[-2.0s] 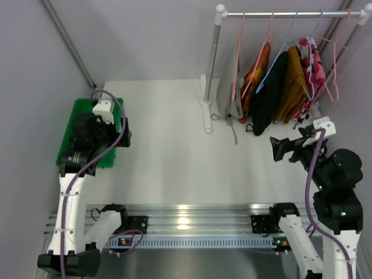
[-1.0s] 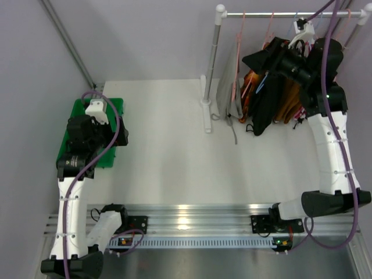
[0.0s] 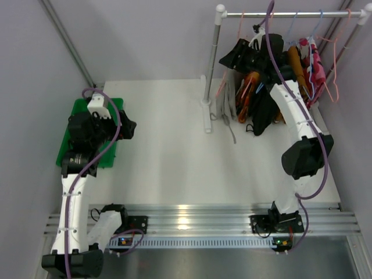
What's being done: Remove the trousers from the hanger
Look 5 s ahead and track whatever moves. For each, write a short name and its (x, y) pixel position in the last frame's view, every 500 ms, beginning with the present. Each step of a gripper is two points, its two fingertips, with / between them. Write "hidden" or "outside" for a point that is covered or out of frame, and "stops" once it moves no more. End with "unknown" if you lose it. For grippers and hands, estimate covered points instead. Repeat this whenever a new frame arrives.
grey trousers: (228, 91) (228, 91) (227, 91) (232, 96) (238, 101) (222, 102) (199, 99) (175, 96) (172, 91) (169, 89) (167, 88)
pink wire hanger: (232, 58) (232, 59) (232, 59) (239, 68) (248, 78) (231, 80) (201, 75) (172, 70) (171, 65) (170, 65) (167, 66)
robot's left gripper: (114, 123)/(135, 123) (116, 124)/(136, 124) (116, 125)/(137, 124) (116, 124)/(136, 124) (123, 124)/(143, 128) (128, 133)/(146, 143) (130, 124)/(148, 136) (150, 120)/(166, 132) (165, 115)/(181, 127) (162, 106)/(181, 118) (166, 106)/(183, 119)
robot's right gripper: (220, 62)/(227, 64) (216, 60)/(221, 63) (216, 62)/(216, 62) (224, 48)/(225, 48) (232, 80)/(232, 80) (204, 100)/(204, 100) (157, 82)/(157, 82) (153, 72)/(153, 72) (155, 66)/(155, 66) (153, 68)/(153, 68) (151, 69)/(151, 69)

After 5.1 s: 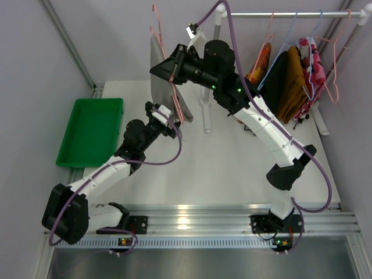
grey trousers: (166, 87) (162, 89) (159, 89) (159, 91) (161, 94) (170, 103) (172, 106) (173, 107) (175, 108) (176, 110) (176, 116)
pink wire hanger: (167, 67) (166, 70) (164, 71) (164, 73) (167, 74) (177, 71) (176, 66) (176, 66) (177, 67) (179, 69) (179, 77)
robot's left gripper: (165, 105)/(182, 119) (158, 103)/(175, 117) (160, 106)/(175, 122) (156, 99)/(172, 112) (164, 104)/(164, 105) (159, 106)/(160, 107) (163, 118)/(163, 119) (165, 117)/(167, 120) stops
robot's right gripper: (150, 70)/(151, 70) (149, 75)/(149, 75) (148, 76)/(148, 76) (149, 81)/(149, 81) (154, 76)/(154, 76) (170, 79)/(170, 79) (172, 68)/(172, 68) (171, 69)/(172, 69) (171, 70)/(171, 70) (174, 73)/(174, 73) (175, 75)/(175, 75)

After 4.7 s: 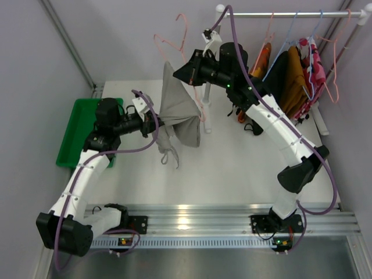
grey trousers: (177, 112) (176, 118) (152, 98) (106, 92) (73, 120) (66, 127) (91, 133) (93, 135) stops
pink wire hanger: (180, 71) (179, 82) (183, 100) (188, 110) (190, 110) (196, 107) (218, 94) (235, 84) (242, 65) (236, 56) (232, 57)
robot's left gripper: (167, 120)/(167, 120) (165, 111)/(166, 112) (141, 69)/(142, 69) (68, 48)/(68, 48) (51, 91)/(52, 90) (61, 108)/(62, 108) (74, 117)/(93, 109) (76, 103)/(98, 97) (79, 105)/(102, 100) (92, 112)/(112, 109) (96, 116)/(117, 114)
robot's right gripper: (174, 73)/(175, 73) (177, 82)/(177, 82) (182, 108)/(182, 108) (183, 116)/(184, 116) (183, 115)/(183, 115) (187, 113)/(187, 113) (216, 96)/(216, 96) (240, 103)/(240, 103) (230, 59)/(230, 60) (224, 56)/(225, 56) (218, 56)/(225, 60)

